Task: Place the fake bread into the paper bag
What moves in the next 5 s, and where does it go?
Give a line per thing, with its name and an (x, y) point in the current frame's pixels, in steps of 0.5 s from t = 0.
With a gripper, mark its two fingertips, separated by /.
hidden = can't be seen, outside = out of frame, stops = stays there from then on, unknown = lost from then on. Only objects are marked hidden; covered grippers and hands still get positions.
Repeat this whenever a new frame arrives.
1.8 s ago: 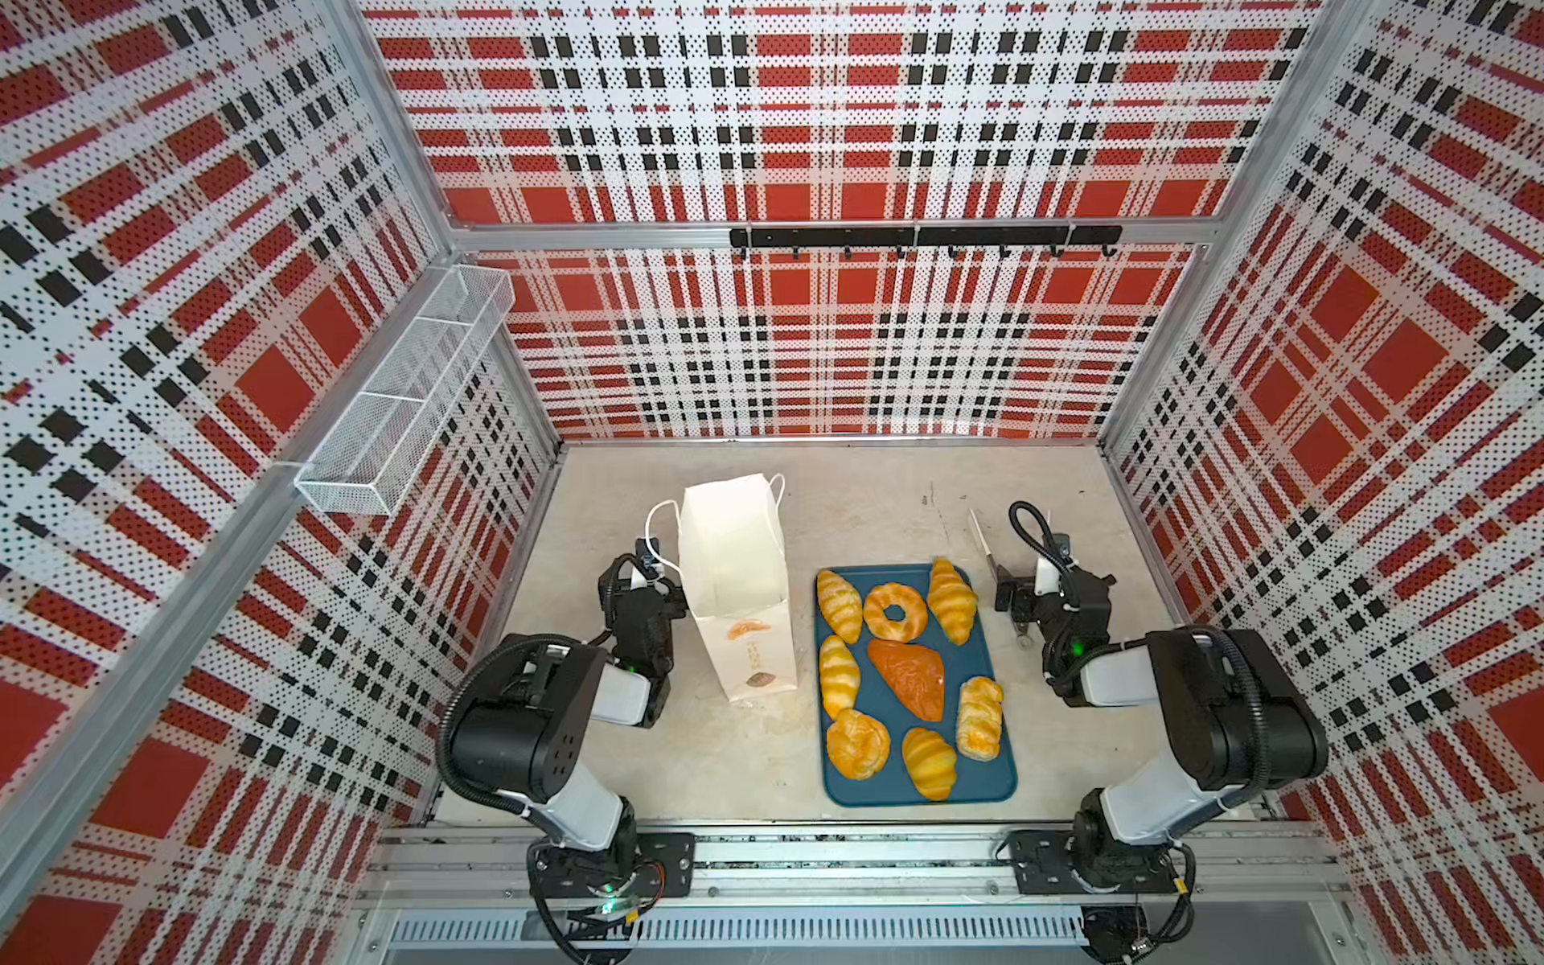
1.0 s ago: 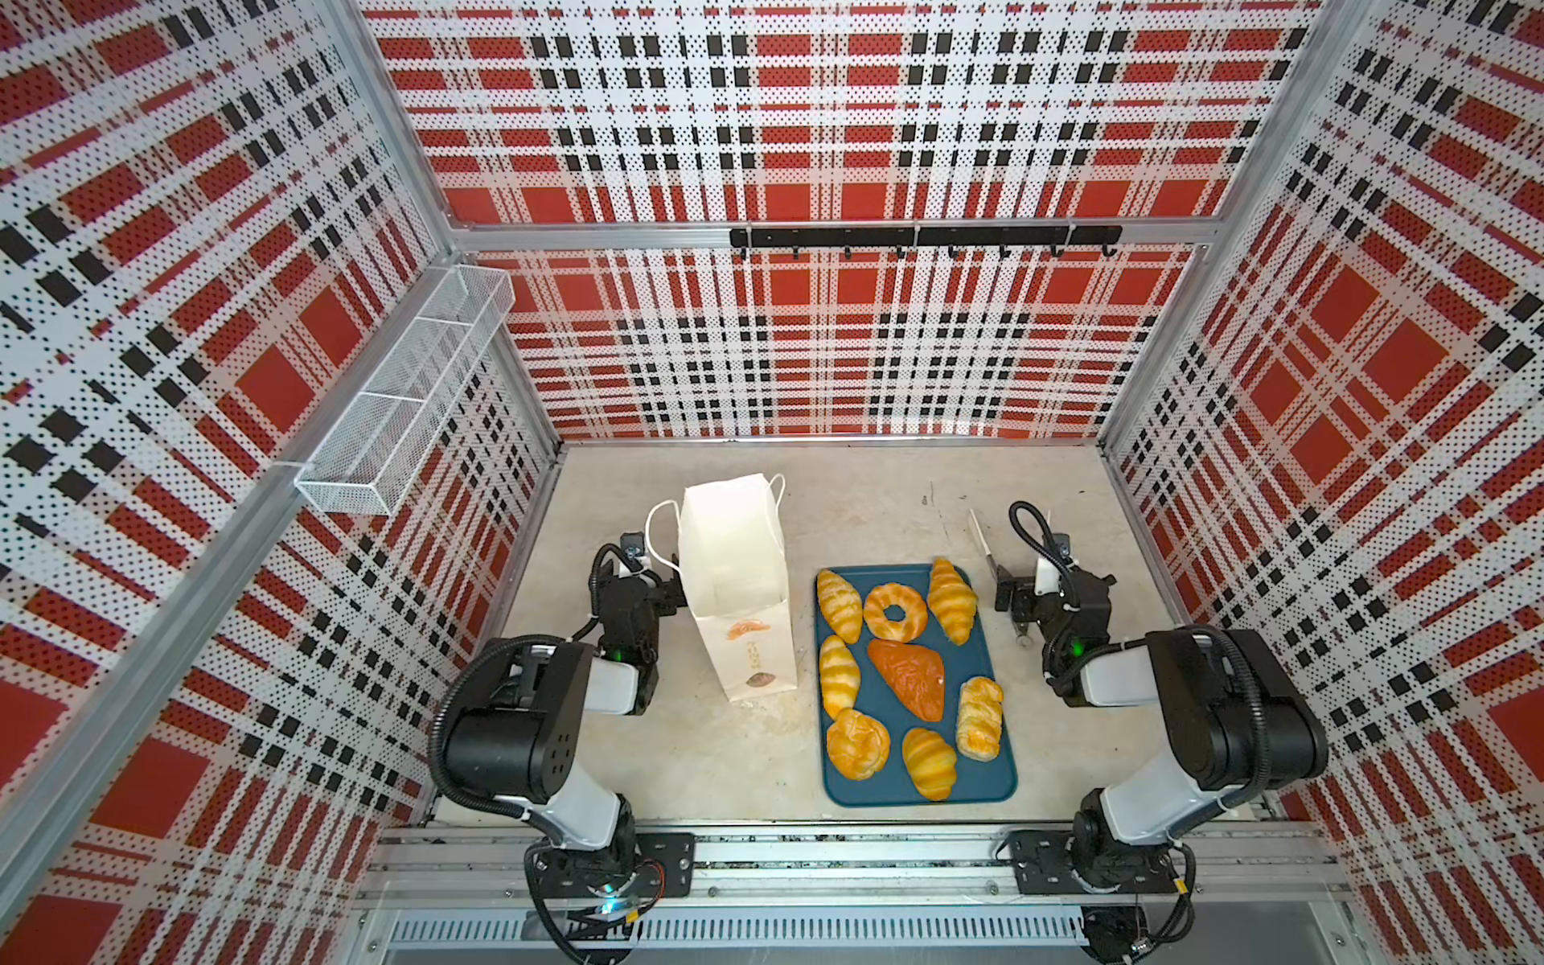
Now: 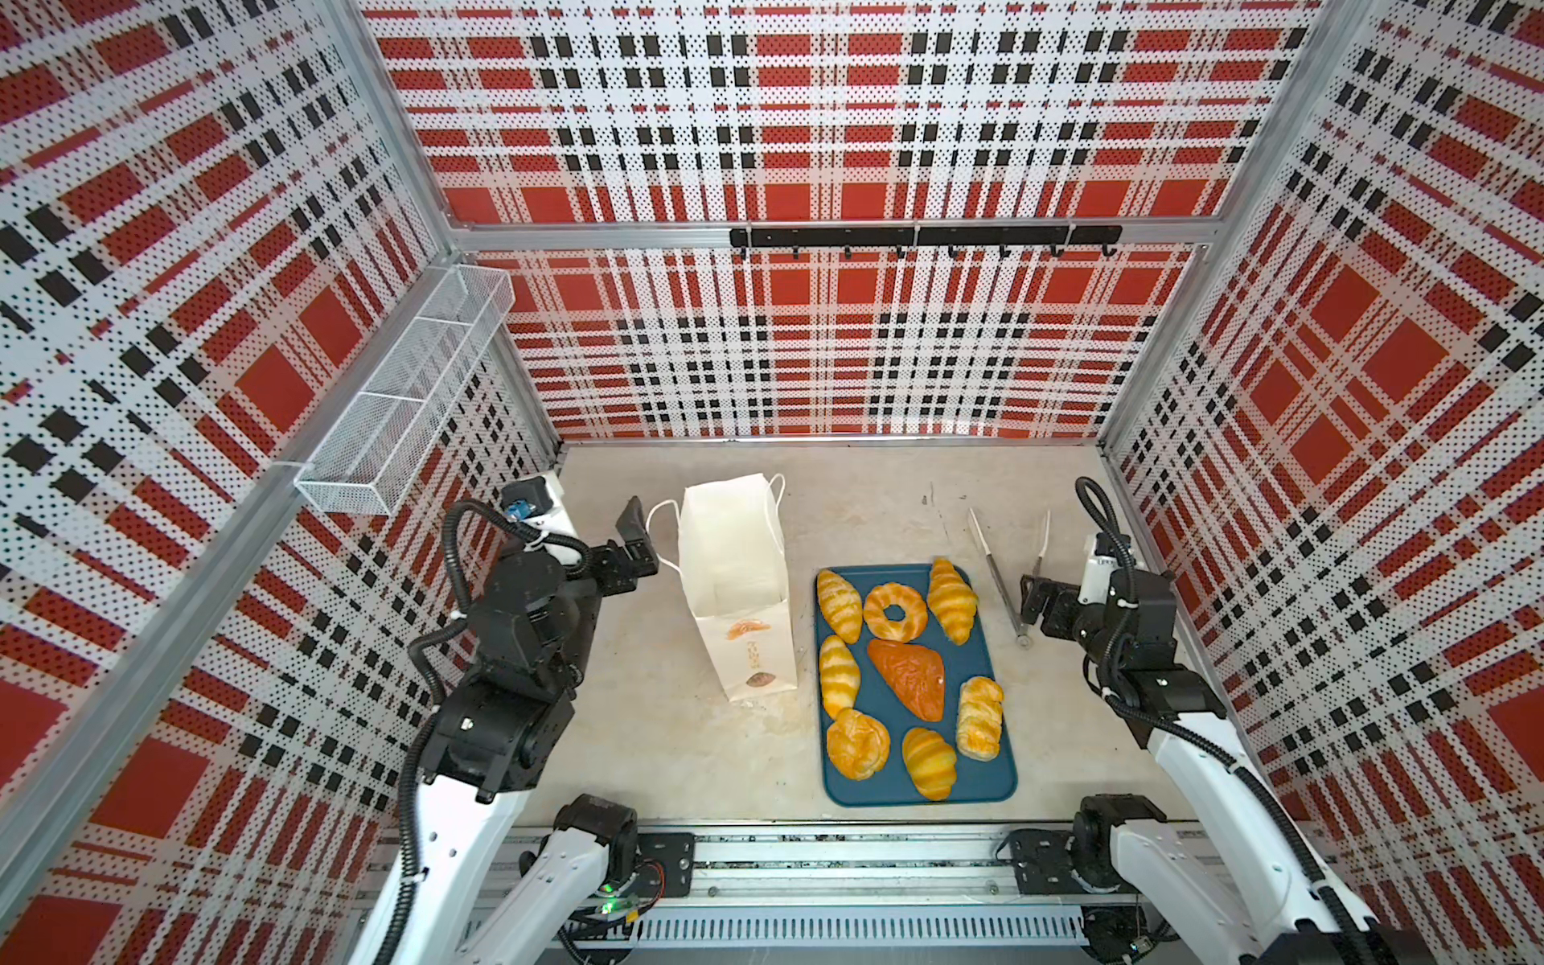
white paper bag: (738, 586) (738, 586) (738, 586) (738, 586) (738, 576) (741, 562) stops
left gripper: (594, 507)/(637, 497) (642, 525)/(681, 526) (677, 539)/(707, 544) (682, 536)/(699, 539) (681, 524)/(693, 527) (684, 511)/(696, 514) (683, 503)/(701, 507) (678, 512)/(714, 514) (689, 545)/(746, 542) (710, 568)/(774, 564) (723, 571)/(785, 568)
right gripper: (1023, 577)/(1061, 579) (1026, 593)/(1063, 594) (1028, 603)/(1064, 603) (1029, 605)/(1064, 605) (1029, 607)/(1063, 607) (1026, 609)/(1060, 608) (1025, 607)/(1058, 605) (1024, 596)/(1055, 595) (1022, 583)/(1049, 584) stops

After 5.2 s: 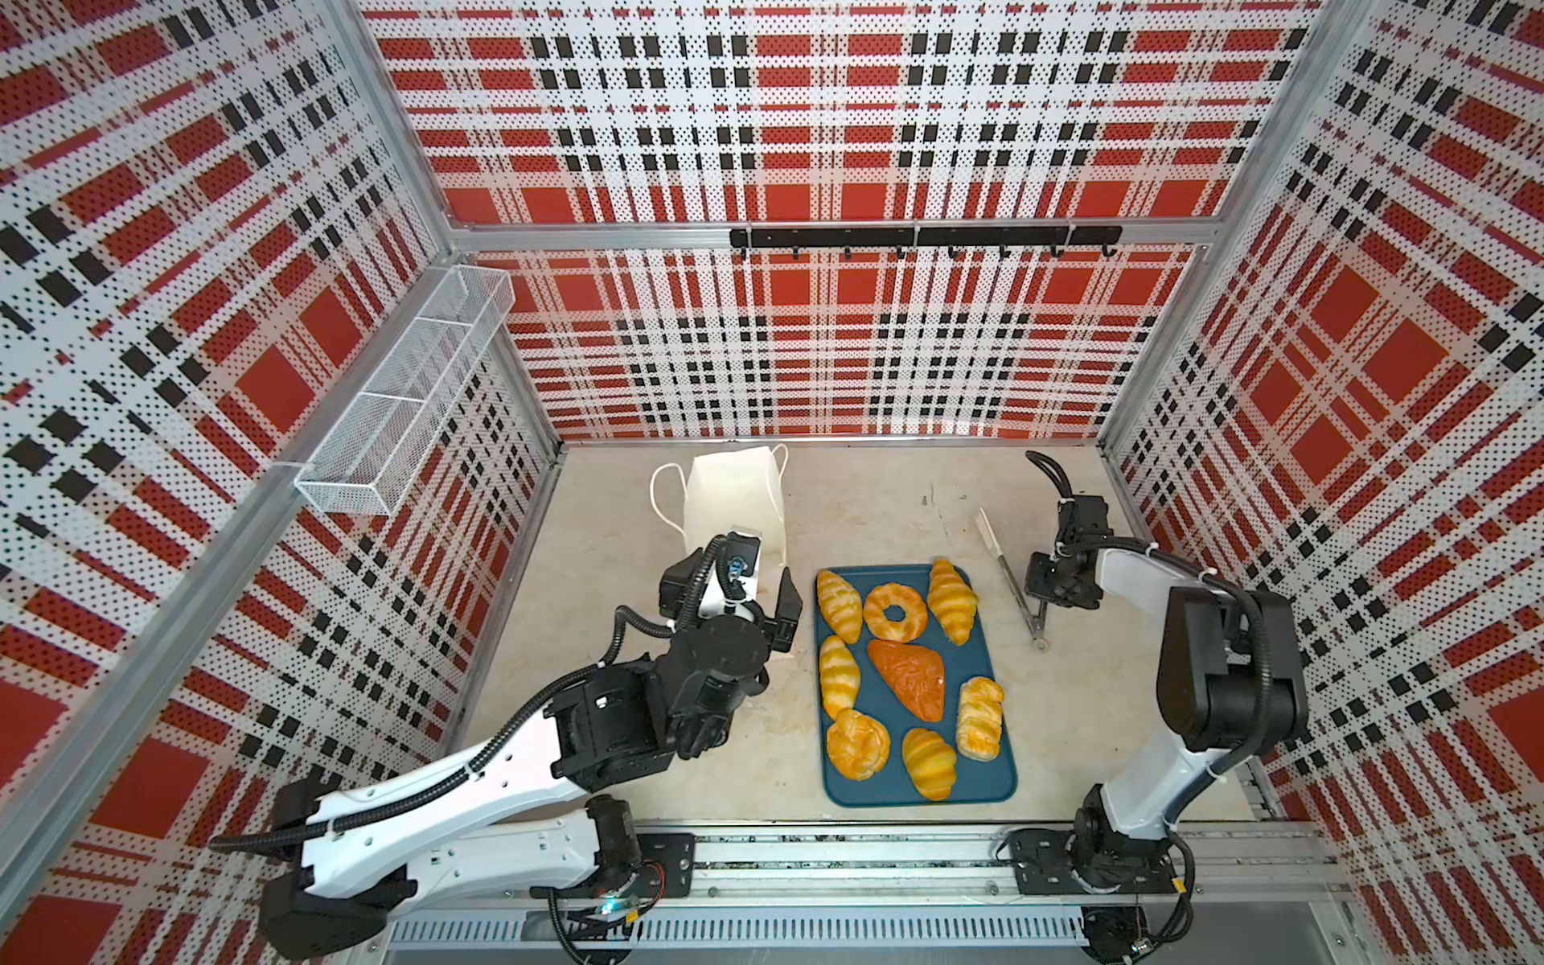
metal tongs with white tips: (1028, 569) (1039, 556) (1032, 565) (1010, 568) (999, 536) (993, 504) (979, 496) (969, 500) stops
left gripper: (729, 572)/(789, 569) (812, 585)/(863, 592) (883, 601)/(920, 623) (942, 577)/(974, 591) (961, 536)/(992, 548) (970, 512)/(1001, 527) (972, 507)/(998, 524) (971, 506)/(995, 525) (966, 505)/(988, 523) stops
right gripper: (1032, 577)/(1049, 579) (1046, 573)/(1059, 571) (1035, 591)/(1046, 585) (1009, 595)/(1019, 586) (997, 573)/(1005, 560) (987, 545)/(996, 531) (975, 536)/(984, 524) (966, 539)/(974, 527) stops

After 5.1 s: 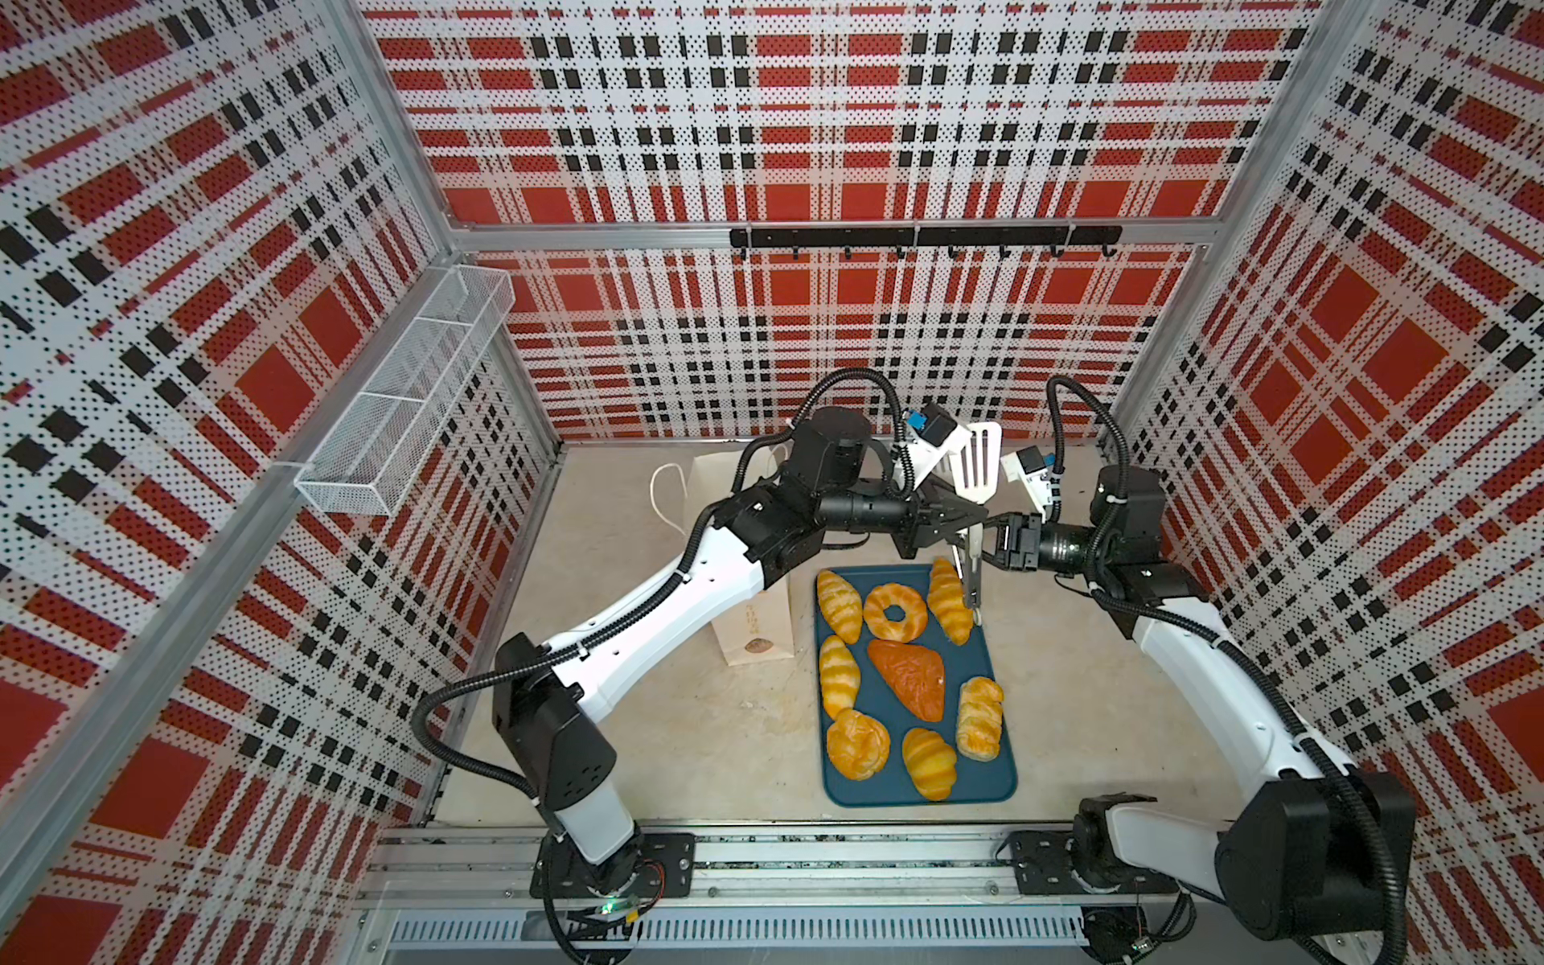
metal tongs with white tips: (970, 509) (971, 511) (975, 512) (981, 510) (992, 519) (997, 523) (999, 521) (999, 524) (996, 531) (1006, 554) (1021, 613)
left gripper: (980, 507)/(987, 516) (981, 506)/(991, 516) (985, 507)/(995, 517) (991, 506)/(1000, 515) (1002, 517)/(1012, 526) (1007, 518)/(1017, 528) (1013, 514)/(1023, 526) (1011, 514)/(1020, 528) (984, 513)/(1003, 535) (935, 507)/(960, 536) (893, 524)/(923, 542)
right gripper: (967, 548)/(975, 526) (979, 551)/(994, 528) (981, 554)/(1001, 532) (971, 560)/(993, 534) (962, 559)/(990, 538) (960, 554)/(994, 538) (963, 550)/(996, 538) (963, 550)/(996, 538) (964, 555)/(995, 543) (977, 579)/(1007, 567) (994, 636)/(1024, 623)

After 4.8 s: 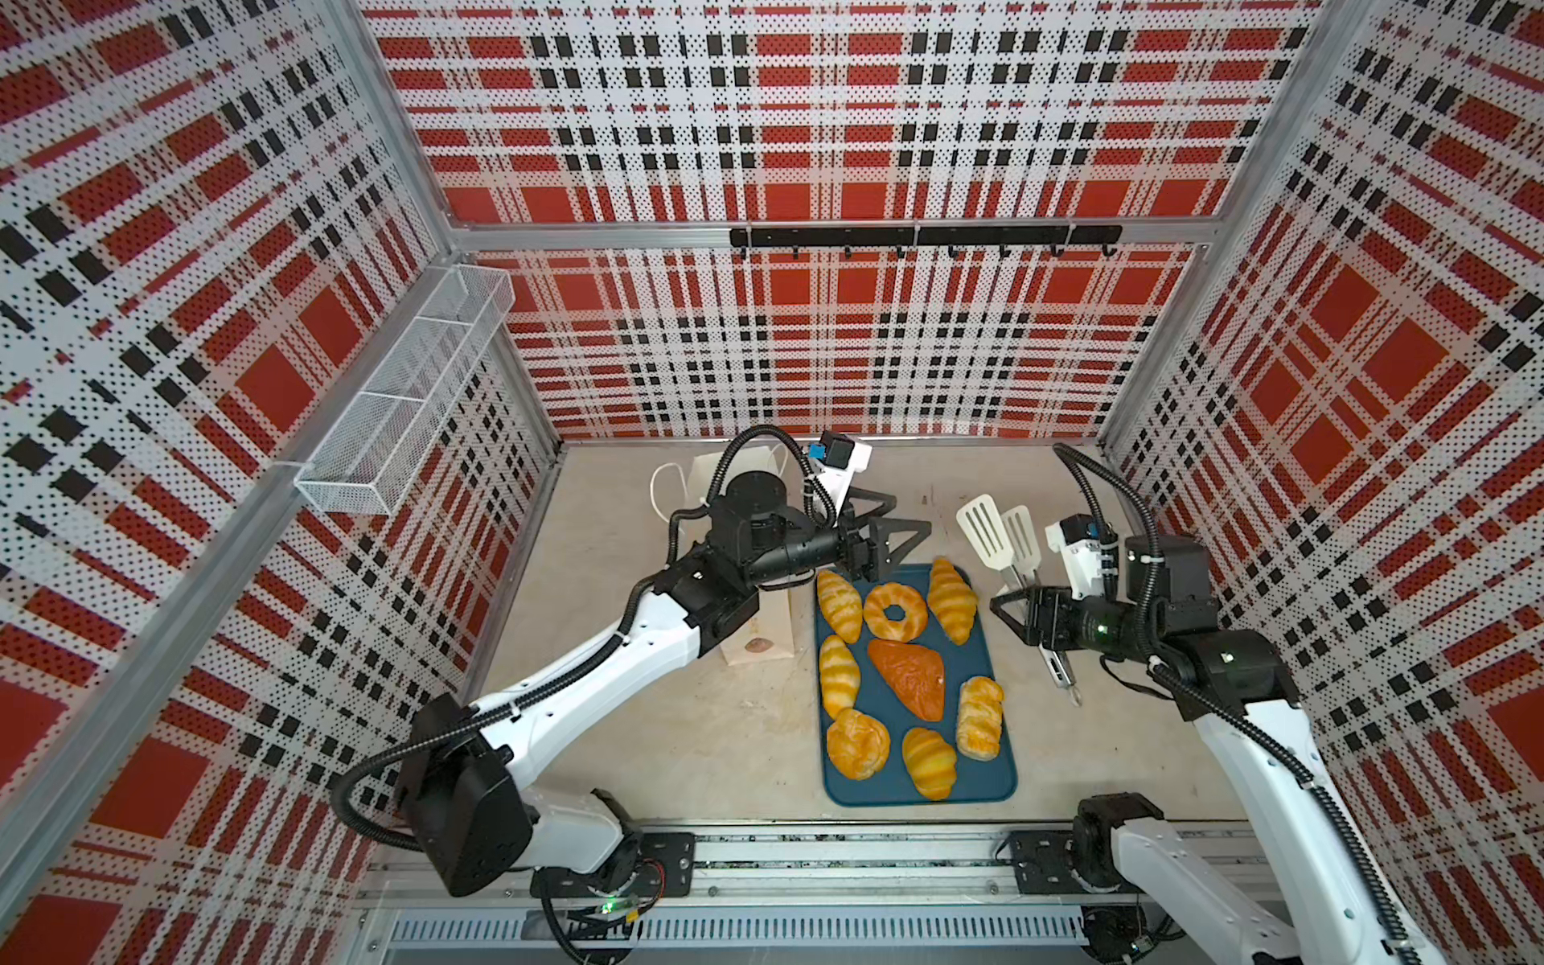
metal tongs with white tips: (1020, 581) (1023, 661) (1021, 718) (1009, 753) (1002, 772) (1000, 778) (996, 777) stops
left gripper: (898, 499)/(931, 528) (885, 560)/(912, 562) (847, 580)/(871, 594) (807, 588)/(843, 596) (773, 597)/(817, 603) (752, 607)/(797, 614) (741, 612)/(787, 619) (727, 613)/(774, 620) (718, 614)/(765, 621) (707, 618)/(757, 625) (683, 610)/(733, 620)
right gripper: (992, 606)/(1020, 593) (999, 683)/(1030, 668) (1001, 728)/(1032, 716) (989, 758)/(1021, 748) (983, 773)/(1014, 764) (981, 777)/(1012, 767) (978, 774)/(1008, 766) (978, 771)/(1005, 764) stops

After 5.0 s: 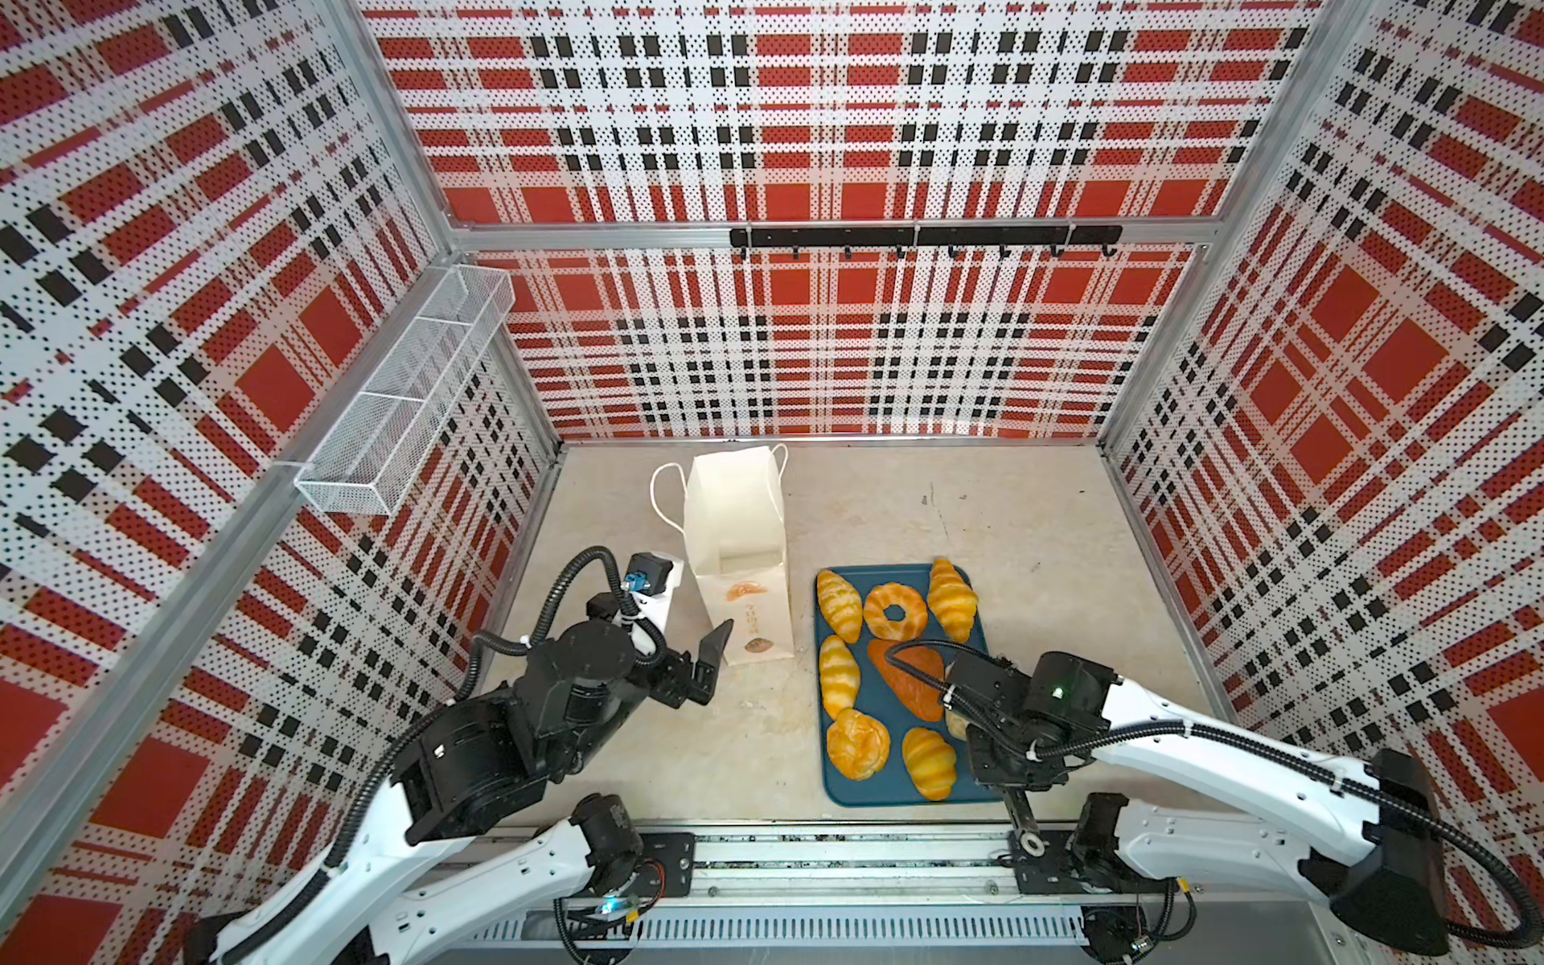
metal tongs with white tips: (996, 765) (1006, 736) (979, 684) (951, 633) (924, 581) (852, 540) (815, 536) stops
rectangular pale bread loaf: hidden (967, 666) (924, 615) (881, 565) (837, 514) (765, 480) (729, 478) (736, 492) (745, 485) (754, 512) (752, 535)
left gripper: (683, 610)/(733, 620) (656, 603)/(700, 606) (667, 604)/(706, 600) (677, 605)/(712, 594) (688, 606)/(719, 589) (688, 603)/(719, 589) (692, 608)/(726, 596) (700, 610)/(733, 598) (714, 608)/(750, 596) (707, 606)/(742, 592) (703, 607)/(737, 595)
right gripper: (982, 760)/(1006, 753) (994, 738)/(1016, 729) (966, 694)/(988, 682) (938, 650)/(961, 635) (910, 606)/(934, 589) (837, 569)/(864, 550) (803, 562)/(830, 545) stops

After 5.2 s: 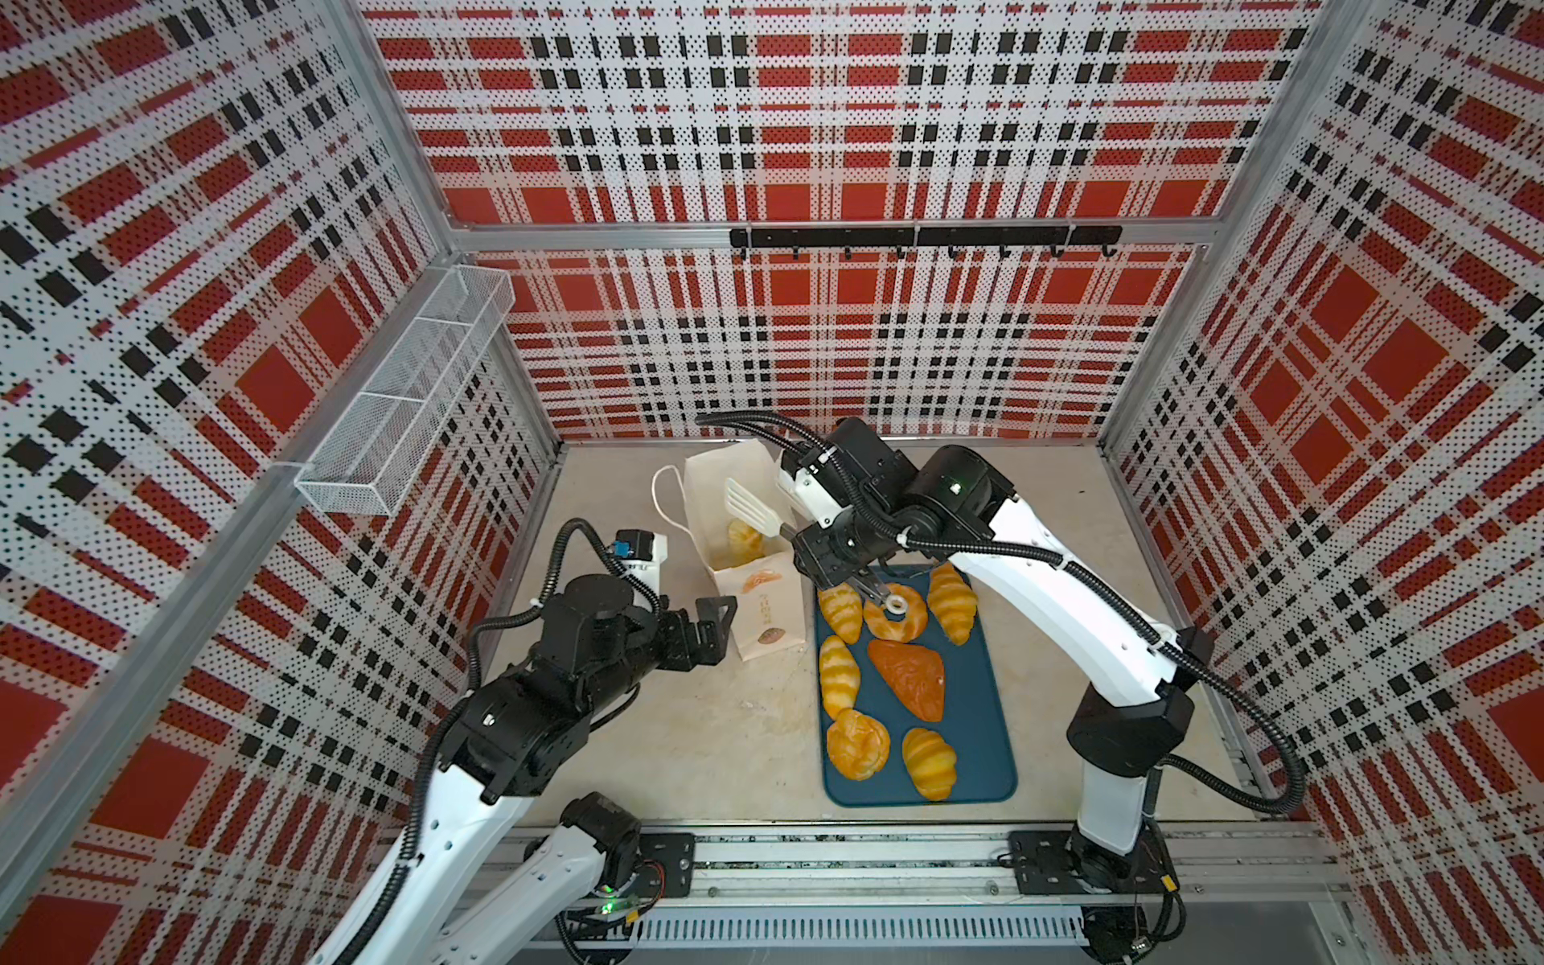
metal tongs with white tips: (806, 538) (845, 589) (922, 675) (954, 734) (956, 774) (957, 814) (958, 825) (955, 818) (958, 820) (975, 794) (980, 726)
oval striped yellow bun: (929, 765) (929, 765) (929, 765) (929, 765) (929, 765) (929, 765) (929, 765) (924, 760) (922, 760) (929, 731) (934, 654)
left gripper: (702, 608)/(736, 598) (697, 631)/(736, 624) (711, 656)/(750, 649) (718, 669)/(756, 662) (719, 674)/(756, 668) (721, 679)/(757, 674) (724, 680)/(760, 675) (724, 680)/(760, 675) (724, 680)/(760, 673) (719, 673)/(755, 666) (721, 666)/(757, 659)
right gripper: (796, 557)/(825, 540) (833, 603)/(863, 587) (907, 684)/(939, 669) (936, 740)/(970, 726) (936, 778)/(970, 765) (936, 817)/(970, 805) (936, 827)/(970, 815) (936, 815)/(963, 806) (938, 815)/(960, 806) (960, 796)/(982, 786) (967, 731)/(989, 721)

